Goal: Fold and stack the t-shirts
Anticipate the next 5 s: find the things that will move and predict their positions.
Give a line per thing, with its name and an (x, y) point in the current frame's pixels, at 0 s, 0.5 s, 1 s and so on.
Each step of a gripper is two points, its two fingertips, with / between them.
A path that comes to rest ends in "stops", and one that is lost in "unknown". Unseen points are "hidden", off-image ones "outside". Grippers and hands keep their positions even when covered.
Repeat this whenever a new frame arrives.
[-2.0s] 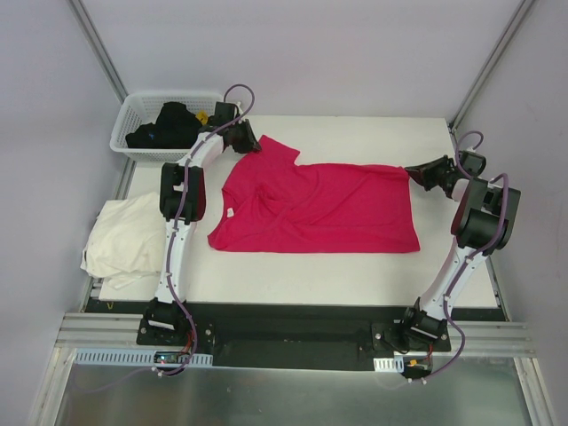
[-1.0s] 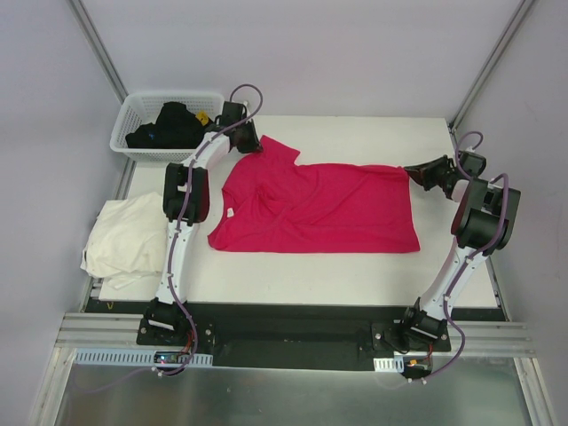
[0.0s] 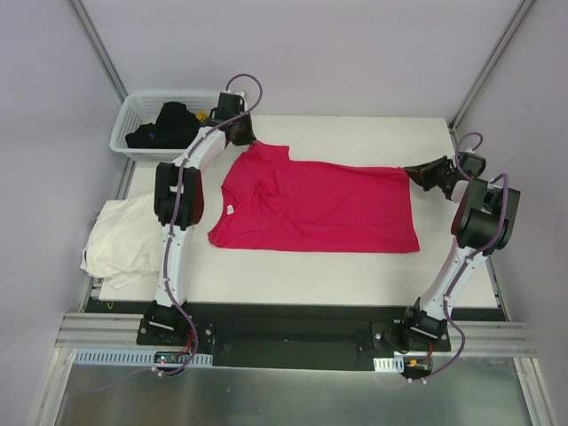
red t-shirt: (310, 204) (310, 204) (311, 206) (312, 208) (313, 210) (313, 213) (313, 215) (313, 218) stops
robot's left gripper: (256, 141)/(257, 141) (252, 139)/(252, 139) (248, 145)/(248, 145) (244, 153)/(244, 153) (242, 155)/(243, 155) (240, 168)/(241, 168) (246, 171)/(247, 171) (245, 177)/(246, 177) (246, 189)/(247, 189) (247, 200)/(248, 200) (244, 213)/(245, 213)
robot's right gripper: (405, 169)/(405, 169) (406, 164)/(406, 164) (407, 165)/(407, 165) (409, 165)/(409, 165) (409, 168)/(409, 168) (410, 169)/(410, 169) (407, 181)/(407, 181) (409, 185)/(409, 185) (408, 193)/(408, 193) (408, 205)/(408, 205) (410, 210)/(410, 210)

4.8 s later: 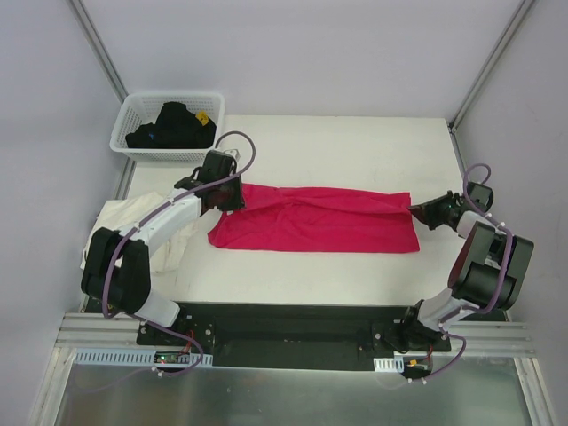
robot's left gripper: (245, 206)/(245, 206) (246, 216)/(247, 216) (245, 213)/(250, 213) (237, 208)/(248, 208) (260, 182)/(268, 184) (268, 179)/(274, 182) (270, 183)/(275, 187) (266, 191)/(271, 195) (268, 192)/(272, 195) (271, 194)/(271, 195) (270, 198)/(271, 198)
robot's right gripper: (409, 209)/(409, 209) (410, 209)/(412, 217) (420, 195)/(422, 204) (397, 186)/(400, 193) (368, 186)/(371, 193) (373, 185)/(376, 192) (379, 187)/(381, 194) (384, 188)/(386, 195) stops

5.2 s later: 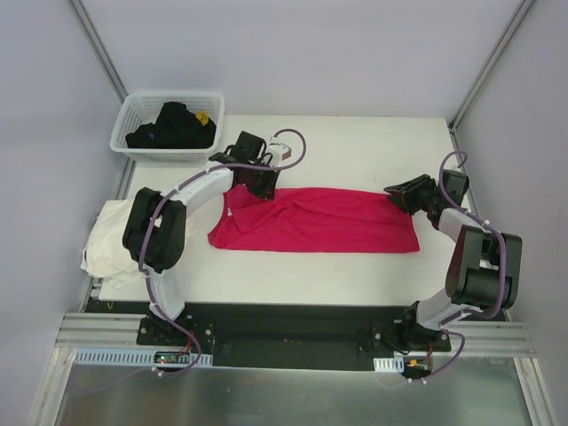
robot's left gripper: (274, 197)/(275, 198) (278, 219)/(278, 219) (284, 231)/(284, 231) (272, 218)/(276, 222) (264, 204)/(279, 217) (265, 210)/(278, 221) (272, 213)/(278, 218) (276, 215)/(276, 216) (282, 220)/(282, 221) (287, 232)/(287, 232) (277, 236)/(290, 247)

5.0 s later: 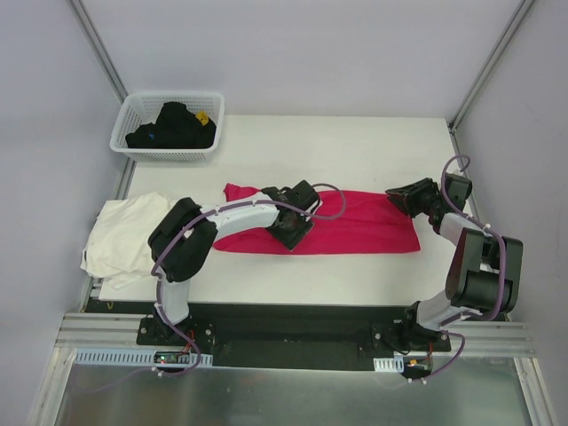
robot's left gripper: (277, 236)/(289, 247) (268, 192)/(291, 206) (244, 198)/(266, 199) (236, 212)/(256, 206) (230, 229)/(249, 219) (236, 229)/(251, 222) (242, 230)/(250, 226) (245, 231)/(249, 230) (244, 232)/(247, 231) stops

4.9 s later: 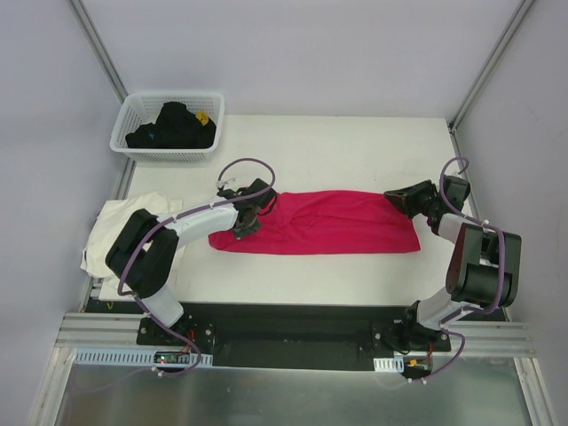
robot's left gripper: (244, 232)/(244, 232) (243, 232)/(244, 232) (242, 236)/(242, 236) (246, 243)/(247, 243) (242, 252)/(247, 250) (237, 212)/(247, 209) (242, 203)/(250, 200) (252, 197)/(259, 195) (253, 205)/(259, 203) (252, 211)/(258, 208) (252, 206)/(258, 203)
robot's right gripper: (386, 193)/(386, 195) (385, 193)/(386, 195) (383, 193)/(384, 196) (383, 193)/(384, 196) (382, 193)/(383, 196) (381, 193)/(382, 196) (381, 193)/(381, 196) (363, 194)/(364, 197) (353, 198)/(354, 201) (378, 196)/(378, 199) (372, 191)/(372, 195)

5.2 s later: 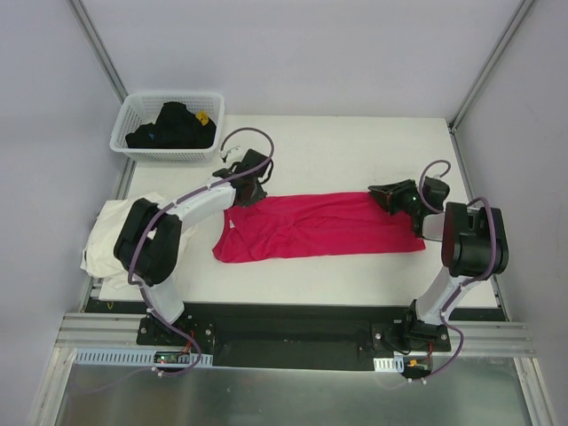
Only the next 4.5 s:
red t-shirt: (317, 225) (317, 225) (318, 225) (320, 216) (319, 203) (317, 197) stops
robot's left gripper: (251, 199)/(257, 196) (227, 223)/(234, 219) (230, 235)/(237, 233) (235, 219)/(241, 217) (236, 177)/(242, 175) (233, 140)/(240, 138) (244, 155)/(252, 153) (305, 160)/(311, 161) (346, 219)/(352, 222) (352, 229)/(358, 231)
robot's right gripper: (370, 187)/(370, 191) (372, 179)/(372, 184) (375, 172)/(375, 177) (389, 156)/(389, 161) (406, 144)/(405, 150) (399, 164)/(401, 170) (386, 183)/(391, 190) (385, 186)/(390, 193) (387, 167)/(391, 174) (390, 163)/(394, 170)

